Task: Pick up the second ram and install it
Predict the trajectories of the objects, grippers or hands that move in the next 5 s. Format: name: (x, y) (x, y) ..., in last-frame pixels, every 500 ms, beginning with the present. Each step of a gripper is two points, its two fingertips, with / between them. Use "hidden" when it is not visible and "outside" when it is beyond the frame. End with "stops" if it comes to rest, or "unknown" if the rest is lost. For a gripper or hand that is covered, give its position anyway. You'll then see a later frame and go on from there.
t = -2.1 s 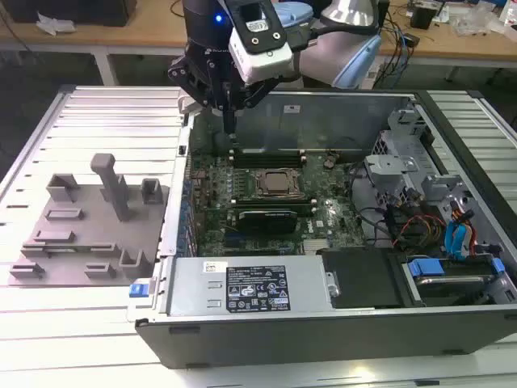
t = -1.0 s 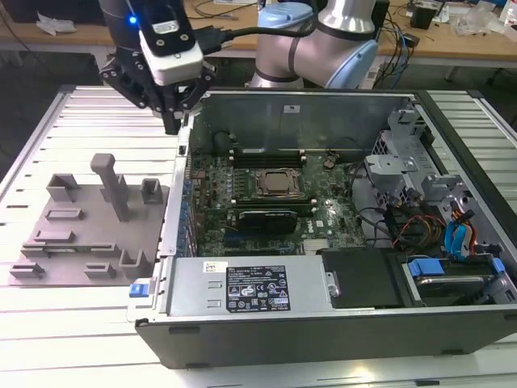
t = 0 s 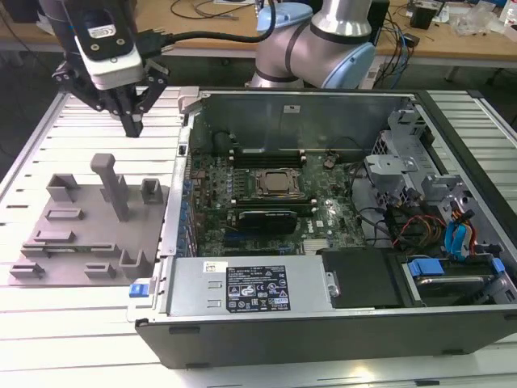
black two-finger robot gripper: (131, 136)/(136, 136) (113, 138)/(118, 138) (95, 139)/(100, 139) (78, 139)/(83, 139) (59, 140)/(64, 140) (43, 142)/(47, 142) (28, 143)/(33, 143) (14, 145)/(19, 145) (18, 153)/(23, 153) (25, 162)/(31, 161) (25, 162)/(31, 161)

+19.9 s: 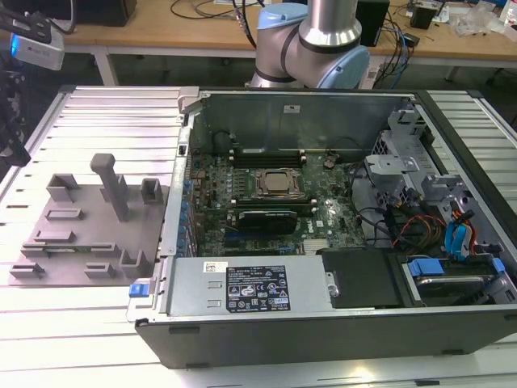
black two-finger robot gripper: (21, 165)/(26, 160) (19, 170)/(30, 156) (19, 170)/(31, 157) (21, 172)/(32, 159) (23, 176)/(33, 162) (25, 179)/(35, 165) (26, 181)/(36, 167) (27, 183)/(38, 169) (28, 185)/(39, 171) stops

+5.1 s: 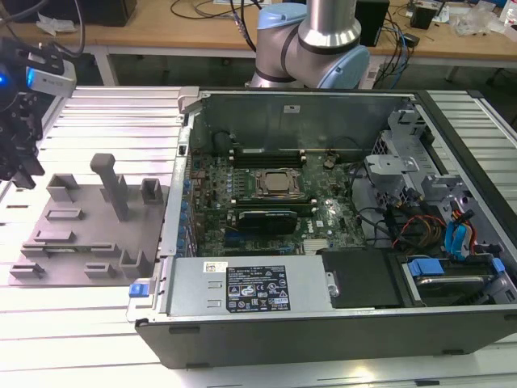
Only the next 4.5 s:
black two-finger robot gripper: (30, 188)/(40, 174) (31, 189)/(41, 175) (32, 190)/(42, 177) (32, 192)/(43, 179) (33, 194)/(44, 180) (34, 195)/(45, 182) (35, 197)/(46, 183) (36, 198)/(47, 185) (38, 201)/(48, 188) (41, 208)/(50, 194)

